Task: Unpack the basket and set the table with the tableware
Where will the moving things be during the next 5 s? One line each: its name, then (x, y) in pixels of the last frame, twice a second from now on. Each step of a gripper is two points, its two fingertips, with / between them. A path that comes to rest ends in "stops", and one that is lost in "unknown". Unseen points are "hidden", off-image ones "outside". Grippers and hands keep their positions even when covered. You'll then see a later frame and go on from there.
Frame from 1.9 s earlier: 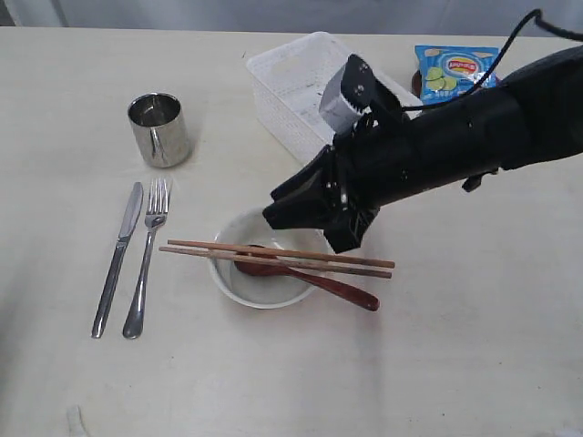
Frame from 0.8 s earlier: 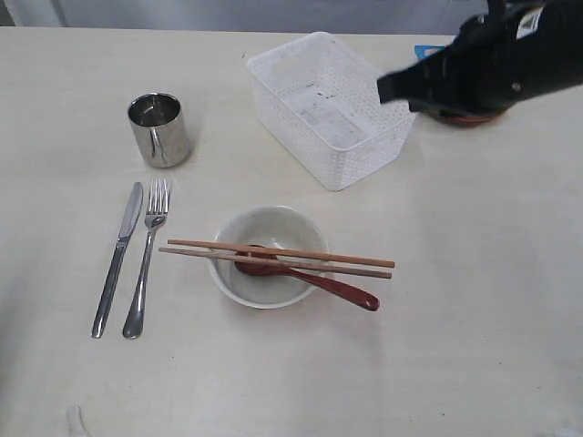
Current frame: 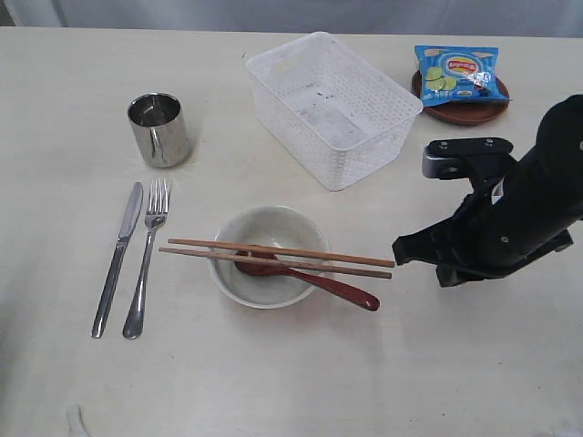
white plastic basket: (332, 110) (332, 110) (332, 110) (332, 110) (332, 110) (332, 110) (332, 110) (354, 106) (495, 88) (555, 73) (477, 72)
brown round plate: (460, 96) (460, 96) (460, 96) (460, 96) (460, 96) (460, 96) (460, 96) (460, 96) (460, 96) (444, 97) (378, 111)
blue chip bag: (458, 75) (458, 75) (458, 75) (458, 75) (458, 75) (458, 75) (458, 75) (458, 75) (458, 75) (440, 76) (368, 92)
robot's right gripper: (446, 277)/(446, 277) (409, 271)/(409, 271) (399, 269)/(399, 269) (391, 267)/(391, 267) (399, 245)/(399, 245) (379, 93)/(379, 93) (297, 94)/(332, 79) (314, 147)/(318, 145) outside (563, 106)/(564, 107) (435, 104)/(437, 104)

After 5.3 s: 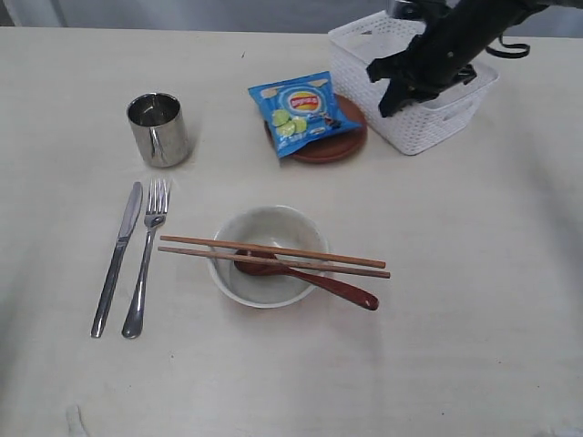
white plastic basket: (414, 81) (426, 99) (435, 115) (440, 127) (445, 139) (444, 142) stops
brown round plate: (316, 128) (301, 132) (292, 134) stops
blue chip bag: (302, 112) (286, 117) (277, 119) stops
robot's right gripper: (376, 117)/(377, 117) (355, 114)/(356, 114) (375, 149)/(377, 150) (363, 159)/(365, 159) (382, 159)/(383, 159) (377, 163)/(379, 164) (351, 165)/(388, 173) (413, 25)/(422, 25) outside outside outside

